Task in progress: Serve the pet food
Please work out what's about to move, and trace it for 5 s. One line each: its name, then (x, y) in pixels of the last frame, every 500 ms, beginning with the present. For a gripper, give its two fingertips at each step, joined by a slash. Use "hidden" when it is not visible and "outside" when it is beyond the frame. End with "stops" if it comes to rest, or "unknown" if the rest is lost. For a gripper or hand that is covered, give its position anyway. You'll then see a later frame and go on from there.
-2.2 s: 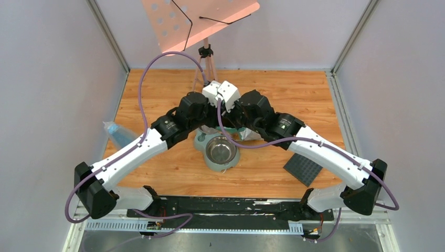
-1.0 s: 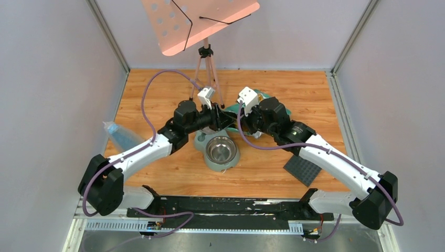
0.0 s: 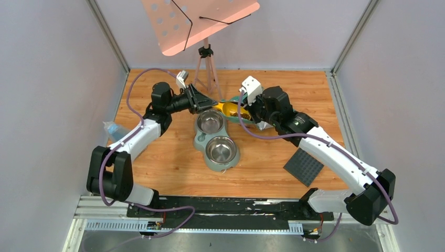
yellow scoop: (231, 110) (227, 106) (223, 103) (220, 100) (214, 98) (200, 100) (190, 112) (191, 118) (191, 118) (190, 116) (192, 113)
teal pet food bag: (257, 113) (257, 112) (258, 111) (258, 110) (259, 109) (258, 107) (261, 105) stops
robot's left gripper: (215, 103)/(216, 102) (213, 99)/(213, 97) (208, 95)/(208, 93) (207, 94)/(207, 91) (198, 89)/(197, 87) (185, 98)/(184, 95) (180, 111)/(181, 109) (179, 110)/(181, 109) (183, 109)/(186, 108) (183, 109)/(186, 109) (173, 104)/(176, 104)
robot's right gripper: (247, 107)/(247, 107) (248, 105)/(248, 105) (249, 105)/(249, 105) (251, 103)/(251, 103) (255, 100)/(255, 100) (259, 95)/(259, 95) (262, 90)/(262, 89) stops

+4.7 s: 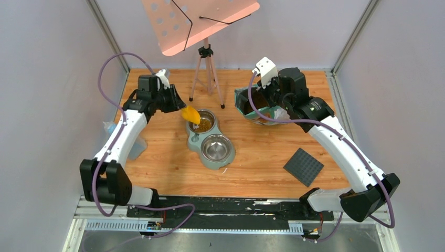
yellow scoop: (191, 114) (194, 111) (207, 114) (227, 102) hidden hidden hidden hidden hidden hidden hidden
robot's left gripper: (182, 106)/(185, 105) (166, 113)/(170, 113) (196, 108)/(197, 112) (224, 101)/(226, 105) (241, 108)/(243, 111) (245, 103)/(248, 105) (251, 108)/(254, 110) (248, 113)/(251, 114) (247, 112)/(250, 114) (248, 113)/(250, 113) (239, 106)/(241, 106)
robot's right gripper: (262, 91)/(263, 91) (262, 91)/(263, 91) (260, 95)/(260, 95) (259, 101)/(259, 100) (258, 100)/(258, 100) (256, 94)/(257, 93) (256, 104)/(256, 104) (254, 111)/(254, 111) (248, 111)/(249, 111) (249, 109)/(249, 109) (253, 105)/(254, 105)

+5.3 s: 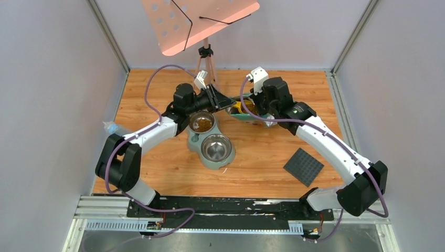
yellow scoop: (245, 107) (241, 101) (242, 98) (241, 96) (239, 96) (235, 93) (241, 96) (236, 94) (230, 95) (226, 98) (224, 101)
robot's left gripper: (233, 102)/(234, 101) (224, 96)/(224, 94) (227, 94)/(227, 92) (225, 91)/(225, 88) (224, 91)/(224, 88) (218, 89)/(218, 86) (224, 91)/(225, 89) (219, 87)/(219, 84) (214, 92)/(214, 89) (210, 94)/(209, 91) (208, 97)/(207, 94)
robot's right gripper: (256, 102)/(257, 101) (260, 94)/(261, 94) (261, 92)/(261, 92) (262, 91)/(262, 91) (262, 91)/(262, 91) (262, 91)/(263, 91) (263, 89)/(263, 89) stops

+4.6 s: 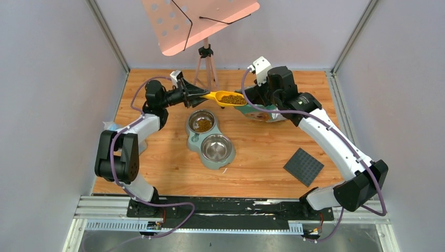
yellow scoop: (225, 98) (223, 102) (213, 113) (201, 123) (197, 131) (197, 140) (195, 142) (195, 139) (197, 139) (192, 139) (180, 133)
robot's left gripper: (209, 95)/(209, 92) (207, 98)/(206, 95) (196, 110)/(196, 108) (183, 121)/(183, 119) (180, 129)/(180, 127) (181, 137)/(182, 135) (178, 138)/(180, 136) (180, 133)/(182, 132) (184, 129)/(187, 128) (183, 133)/(185, 133) (170, 131)/(173, 133)
robot's right gripper: (264, 91)/(264, 91) (266, 89)/(266, 89) (268, 86)/(268, 86) (266, 86)/(267, 86) (266, 87)/(267, 86) (266, 87)/(266, 86) (265, 88)/(265, 87) (267, 86)/(268, 86) (270, 86)/(271, 85) stops

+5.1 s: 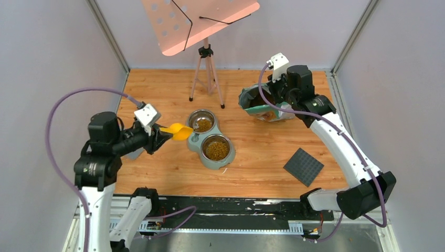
yellow scoop: (176, 131) (214, 110) (245, 93) hidden hidden hidden (255, 111) (251, 108) (247, 104) (248, 100) (249, 97)
robot's left gripper: (170, 130)/(173, 133) (216, 121)/(216, 126) (244, 93)/(246, 98) (250, 93)/(254, 95) (250, 101)/(254, 102) (256, 104)/(259, 104) (254, 108)/(256, 107) (239, 103)/(241, 102) (229, 98)/(230, 97) (232, 93)/(232, 91) (234, 92)/(234, 89)
robot's right gripper: (271, 89)/(271, 89) (270, 93)/(270, 93) (274, 93)/(274, 93) (270, 89)/(270, 89) (260, 93)/(260, 92) (257, 99)/(257, 98) (256, 104)/(256, 104) (260, 101)/(261, 101) (263, 100)/(263, 99) (266, 97)/(266, 96) (268, 92)/(268, 91)

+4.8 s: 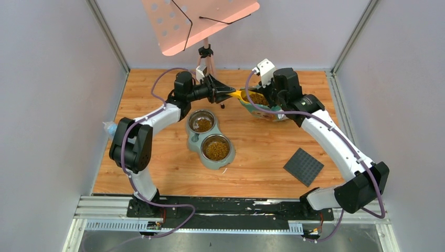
yellow scoop: (250, 97) (249, 95) (247, 95) (239, 91) (229, 90) (216, 94) (202, 99) (193, 106) (189, 115) (186, 121) (183, 118)
robot's left gripper: (234, 92)/(234, 90) (236, 90)/(237, 87) (231, 91)/(231, 88) (222, 87)/(222, 85) (214, 88)/(213, 85) (203, 93)/(203, 90) (186, 99)/(186, 97) (177, 109)/(177, 107) (174, 114)/(175, 112) (172, 120)/(174, 118) (172, 115)/(174, 113)

